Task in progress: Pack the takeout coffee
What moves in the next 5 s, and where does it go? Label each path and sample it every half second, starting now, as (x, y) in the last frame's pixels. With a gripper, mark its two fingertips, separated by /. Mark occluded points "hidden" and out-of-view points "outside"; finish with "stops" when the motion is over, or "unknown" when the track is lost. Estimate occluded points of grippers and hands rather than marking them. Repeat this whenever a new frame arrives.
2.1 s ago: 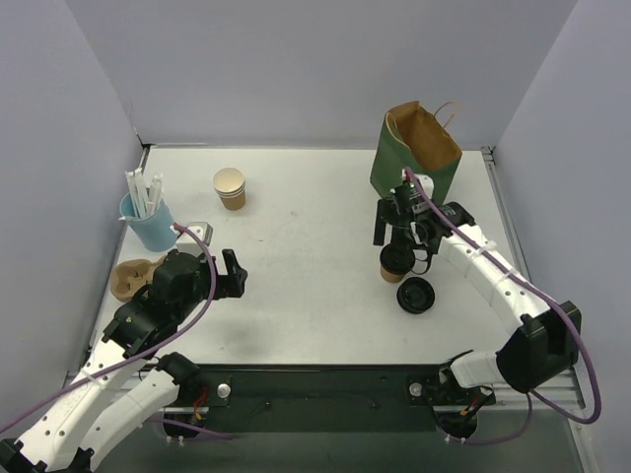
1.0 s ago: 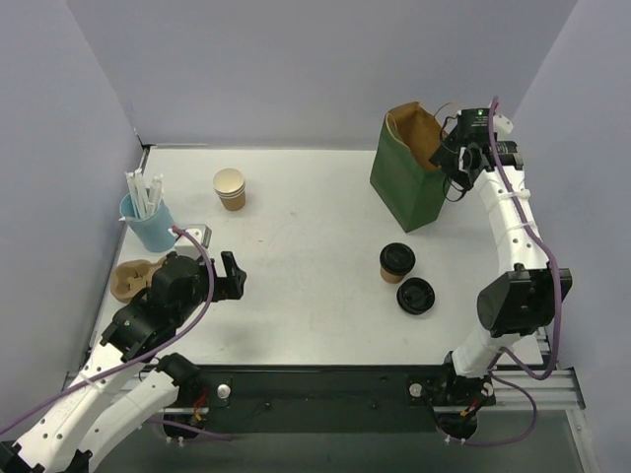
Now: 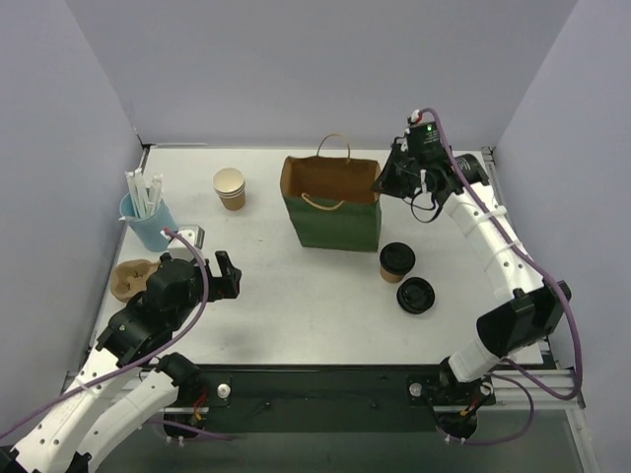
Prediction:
green paper bag: (331, 202) (314, 225) (309, 229) stops
brown pulp cup carrier: (149, 274) (149, 274) (149, 274) (154, 275) (161, 276) (161, 275) (162, 275) (162, 275) (165, 274) (167, 272) (169, 270)
brown pulp cup carrier: (149, 277) (149, 277) (149, 277) (154, 278) (161, 279) (161, 278) (162, 278) (162, 278) (165, 277) (167, 275) (169, 273)
robot's left gripper: (205, 272)/(240, 272) (202, 273)/(238, 272) (199, 275)/(235, 273) (174, 259)/(213, 254) (135, 272)/(172, 263) (138, 274)/(171, 267) (142, 273)/(170, 268) (150, 270)/(170, 267) (138, 271)/(162, 267) (143, 268)/(167, 264) (149, 266)/(174, 262)
robot's right gripper: (373, 188)/(373, 188) (354, 217)/(354, 217) (348, 212)/(365, 217) (380, 217)/(410, 222) (378, 252)/(405, 253) (373, 255)/(398, 255) stops

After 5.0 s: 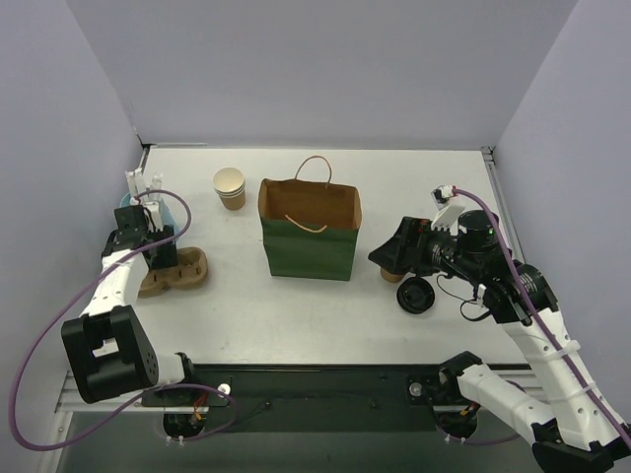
brown pulp cup carrier: (169, 270) (169, 270) (168, 270) (168, 269) (169, 270) (170, 271) (168, 265) (163, 254) (179, 221) (236, 201) (292, 180)
robot's left gripper: (149, 266)/(174, 262) (154, 269)/(177, 267) (156, 271)/(175, 269) (154, 270)/(173, 267) (157, 271)/(174, 268) (157, 272)/(176, 270) (158, 271)/(176, 269) (151, 260)/(169, 257) (163, 212)/(182, 209) (238, 187)/(256, 187) (283, 173)/(302, 173)

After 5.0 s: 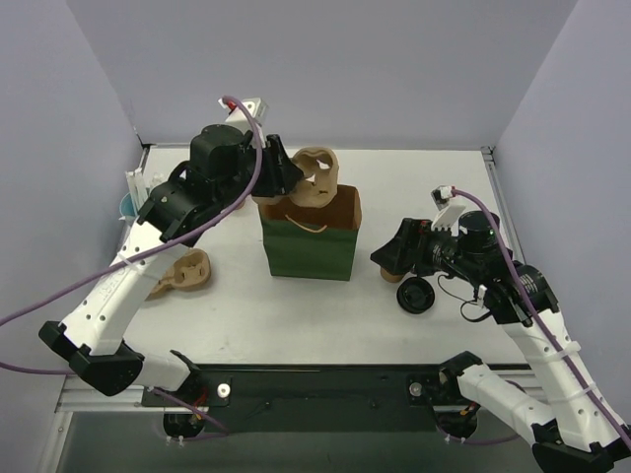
brown pulp cup carrier: (294, 179) (297, 179) (304, 186) (311, 197) (303, 206) (302, 205) (305, 204) (309, 201) (311, 198) stops
robot's left gripper: (283, 173)/(302, 173) (288, 174)/(305, 173) (297, 181)/(314, 180) (303, 193)/(320, 192) (294, 205)/(312, 205) (293, 200)/(311, 203) (295, 197)/(312, 201) (298, 194)/(316, 198) (302, 188)/(320, 193) stops
robot's right gripper: (373, 255)/(397, 253) (370, 239)/(392, 226) (351, 238)/(369, 212) (349, 241)/(368, 213) (380, 204)/(406, 196) (371, 190)/(390, 195) (368, 193)/(385, 202) (362, 199)/(374, 205) (365, 204)/(375, 210) stops

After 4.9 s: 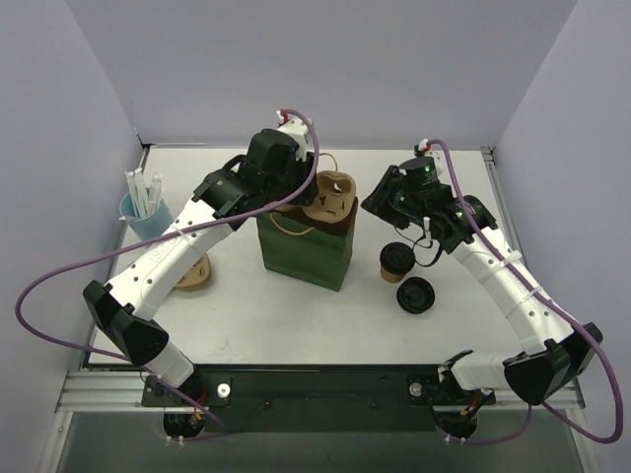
green paper bag: (307, 234) (306, 234) (305, 234) (304, 234) (304, 235) (303, 235) (303, 236) (304, 230) (317, 202) (329, 201) (326, 216)
brown pulp cup carrier: (311, 193) (309, 199) (308, 204) (308, 209) (310, 214) (310, 216) (310, 221) (309, 220) (314, 204) (329, 197) hidden
robot's left gripper: (299, 186)/(317, 191) (299, 196)/(317, 200) (295, 201)/(313, 206) (296, 207)/(313, 213) (295, 211)/(312, 217) (295, 214)/(312, 220) (294, 217)/(311, 224) (290, 218)/(315, 227) (288, 202)/(315, 211) stops

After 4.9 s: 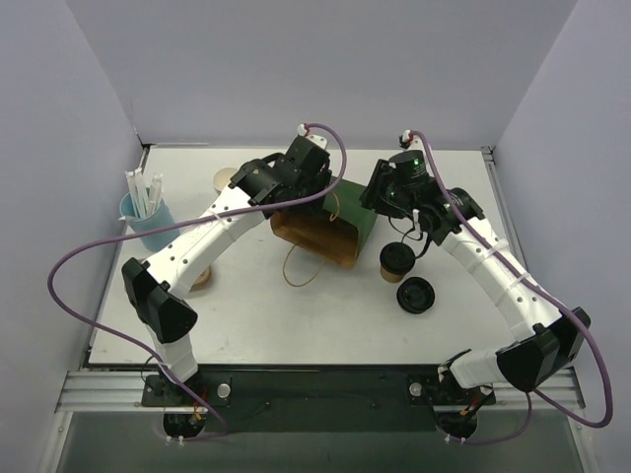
green paper bag: (325, 217) (330, 212) (336, 205) (339, 201) (339, 198) (339, 198) (336, 200) (327, 206) (317, 214) (310, 209) (310, 203)
robot's left gripper: (285, 200)/(313, 208) (288, 193)/(316, 202) (293, 191)/(320, 200) (293, 188)/(320, 197) (251, 193)/(276, 192) (233, 189)/(267, 187) (222, 198)/(258, 194) (215, 212)/(249, 209) (200, 210)/(234, 206) (217, 206)/(249, 204) (233, 176)/(263, 180)
robot's right gripper: (362, 198)/(374, 201) (358, 227)/(374, 228) (352, 231)/(370, 232) (366, 219)/(366, 219) (324, 234)/(337, 226) (303, 251)/(310, 244) (302, 253)/(308, 248) (293, 222)/(293, 222) (296, 177)/(296, 177) (295, 170)/(299, 170) (307, 153)/(325, 155)

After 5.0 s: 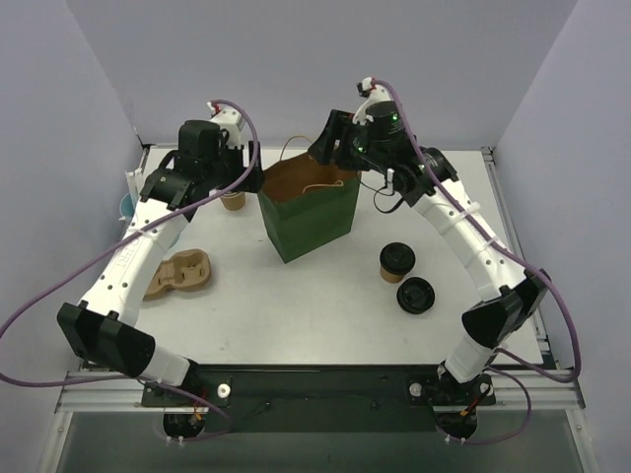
green paper bag: (310, 203) (310, 203) (323, 219) (340, 255) (333, 253) (328, 272) (328, 272) (325, 268) (346, 254) (335, 251) (307, 258)
brown pulp cup carrier: hidden hidden (328, 227) hidden hidden hidden hidden hidden (359, 238) hidden hidden
robot's left gripper: (234, 174)/(264, 178) (257, 169)/(280, 177) (273, 204)/(291, 206) (278, 217)/(297, 217) (273, 203)/(294, 204) (272, 201)/(293, 203) (274, 206)/(295, 210) (273, 209)/(294, 213) (258, 195)/(282, 199) (242, 200)/(266, 201) (226, 197)/(250, 197)
robot's right gripper: (311, 150)/(329, 153) (357, 156)/(376, 162) (362, 182)/(380, 190) (373, 191)/(391, 199) (400, 229)/(415, 243) (397, 265)/(408, 278) (374, 280)/(384, 296) (369, 280)/(374, 287) (350, 225)/(350, 225) (330, 225)/(330, 225) (297, 257)/(298, 256)

